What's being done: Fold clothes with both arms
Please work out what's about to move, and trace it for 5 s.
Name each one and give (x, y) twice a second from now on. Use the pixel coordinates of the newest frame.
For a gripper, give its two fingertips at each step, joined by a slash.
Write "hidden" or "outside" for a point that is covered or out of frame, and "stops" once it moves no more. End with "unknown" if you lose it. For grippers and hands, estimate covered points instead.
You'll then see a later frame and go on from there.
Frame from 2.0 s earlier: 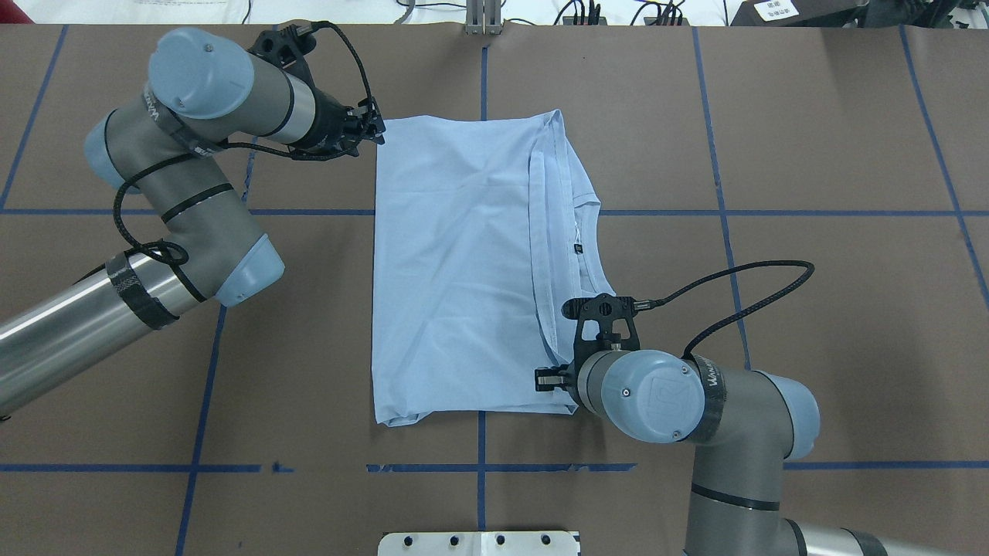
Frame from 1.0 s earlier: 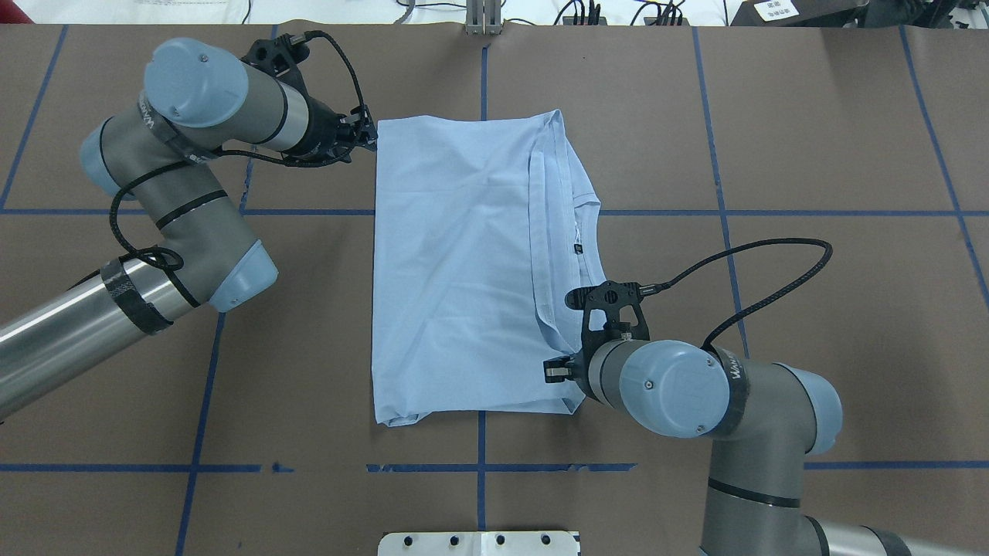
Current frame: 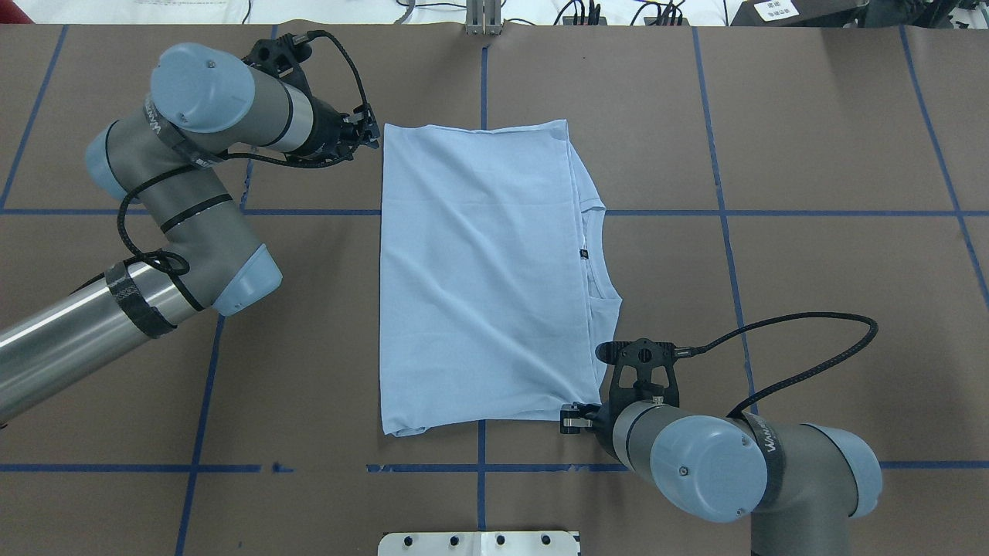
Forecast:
robot's left gripper: (351, 154)/(375, 143) (356, 149)/(380, 138) (349, 150)/(372, 139) (344, 151)/(368, 140) (344, 152)/(367, 141) (343, 152)/(365, 141) (342, 152)/(364, 142) (341, 153)/(364, 142) (341, 153)/(363, 142) (342, 152)/(365, 141) (356, 205)/(378, 189)
robot's right gripper: (577, 408)/(608, 408) (568, 384)/(602, 397) (549, 378)/(586, 405) (556, 382)/(593, 410) (564, 385)/(600, 411) (566, 390)/(599, 414) (564, 389)/(598, 415) (563, 389)/(597, 415) (574, 397)/(586, 407) (577, 398)/(580, 400) (596, 401)/(599, 403)

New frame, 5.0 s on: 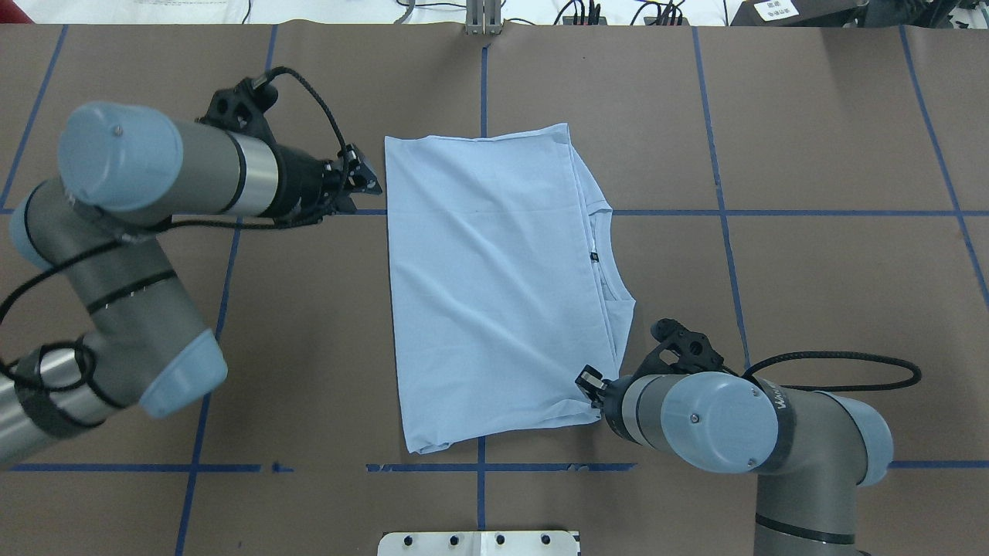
light blue t-shirt: (502, 286) (505, 290) (507, 293) (507, 293) (507, 293) (508, 294) (515, 323) (521, 322) (524, 293) (524, 275) (521, 263)
robot's left gripper: (357, 210)/(379, 194) (384, 382)/(411, 361) (394, 449)/(423, 429) (411, 470)/(438, 453) (426, 460)/(435, 454) (420, 428)/(421, 428) (404, 463)/(405, 462) (415, 465)/(416, 464) (424, 330)/(425, 330) (415, 234)/(415, 234) (408, 169)/(411, 168)
robot's right gripper: (598, 401)/(600, 403) (609, 405)/(611, 407) (605, 405)/(608, 407) (605, 405)/(608, 407) (608, 405)/(610, 407) (606, 407)/(609, 409) (604, 450)/(607, 452) (615, 450)/(618, 453) (615, 346)/(617, 349) (611, 255)/(614, 258) (600, 217)/(602, 219)

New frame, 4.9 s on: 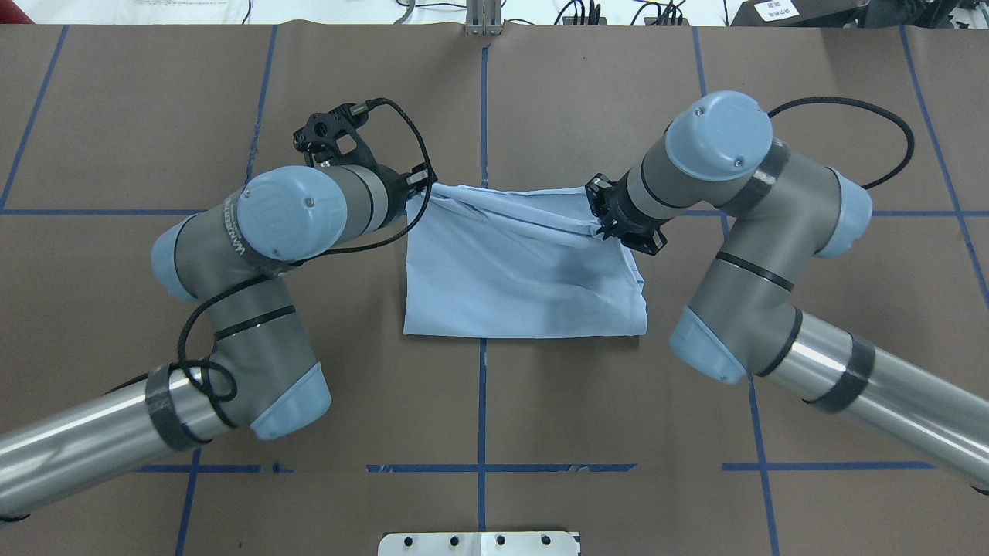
light blue t-shirt: (521, 264) (522, 259) (522, 258) (522, 258) (523, 256) (527, 237) stops
robot's left gripper: (412, 187)/(414, 187) (381, 124)/(404, 115) (343, 130)/(392, 109) (314, 123)/(364, 105) (311, 124)/(361, 105) (309, 127)/(359, 109) (214, 106)/(266, 105) outside/(35, 69) outside outside outside
robot's right gripper: (603, 230)/(605, 233) (607, 151)/(627, 166) (594, 139)/(637, 170) (563, 250)/(574, 255) (572, 219)/(572, 219) (621, 134)/(621, 134) (734, 104)/(734, 104) (889, 103)/(889, 104) (983, 139)/outside outside outside

